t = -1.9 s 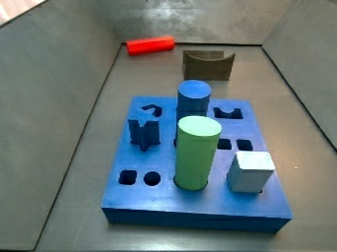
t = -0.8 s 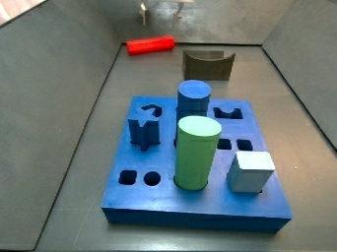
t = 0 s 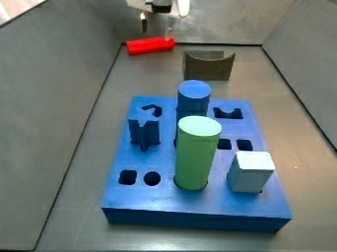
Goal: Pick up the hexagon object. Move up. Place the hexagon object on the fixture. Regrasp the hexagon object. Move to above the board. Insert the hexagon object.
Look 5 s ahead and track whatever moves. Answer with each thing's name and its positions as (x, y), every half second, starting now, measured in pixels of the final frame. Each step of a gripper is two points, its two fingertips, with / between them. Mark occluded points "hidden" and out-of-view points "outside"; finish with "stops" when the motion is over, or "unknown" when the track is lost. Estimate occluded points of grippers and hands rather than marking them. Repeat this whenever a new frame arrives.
red hexagonal peg: (151, 45) (151, 45) (151, 45) (150, 46) (153, 49) (153, 47) (154, 45) (153, 33) (153, 20) (151, 8) (154, 2)
gripper: (167, 40)/(146, 34) (174, 44)/(157, 37) (174, 48)/(159, 40) (168, 57)/(155, 49) (165, 54)/(159, 50) (166, 52)/(160, 48) (167, 50)/(161, 46) (166, 39)/(160, 35) (167, 26)/(161, 23) (167, 12)/(160, 10) outside

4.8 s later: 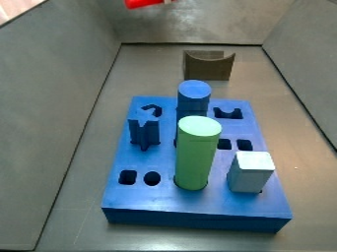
red hexagonal peg: (150, 1) (162, 2) (174, 3) (186, 4) (203, 3) (210, 3) (212, 3) (212, 11) (213, 29) (212, 46) (207, 50)
gripper: (167, 3)/(160, 1) outside outside (203, 5)/(186, 6) (212, 10)/(194, 12) (219, 7)/(202, 8) (224, 7)/(207, 7) (219, 20)/(203, 20) (218, 46)/(203, 46) (223, 62)/(197, 61) (229, 48)/(197, 47)

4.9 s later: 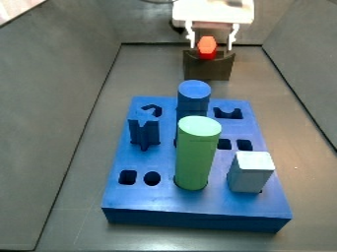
gripper: (228, 52)/(196, 51) (233, 32)/(199, 31) (242, 11)/(204, 8) outside outside outside outside outside outside outside (234, 23)/(198, 22)

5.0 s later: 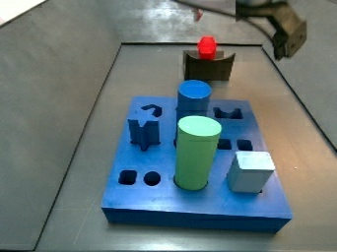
red hexagonal peg: (207, 50) (208, 52) (209, 50) (208, 31) (205, 12) hidden hidden hidden (175, 7) (164, 15) (158, 27)
gripper: (234, 23)/(198, 22) (231, 43)/(197, 42) (220, 48)/(205, 48) (218, 28)/(203, 27) (219, 3)/(203, 3) outside outside outside outside outside outside

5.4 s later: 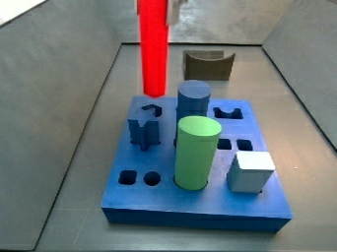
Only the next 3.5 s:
red hexagonal peg: (154, 45) (146, 62) (145, 64) (144, 65) (144, 65) (145, 61) (148, 63) (148, 78)
gripper: (171, 23)/(147, 16) (157, 50)/(139, 43) (157, 50)/(139, 42) (157, 50)/(139, 42) (157, 50)/(139, 42) (160, 45)/(141, 38) (161, 50)/(142, 44) (161, 58)/(142, 52)

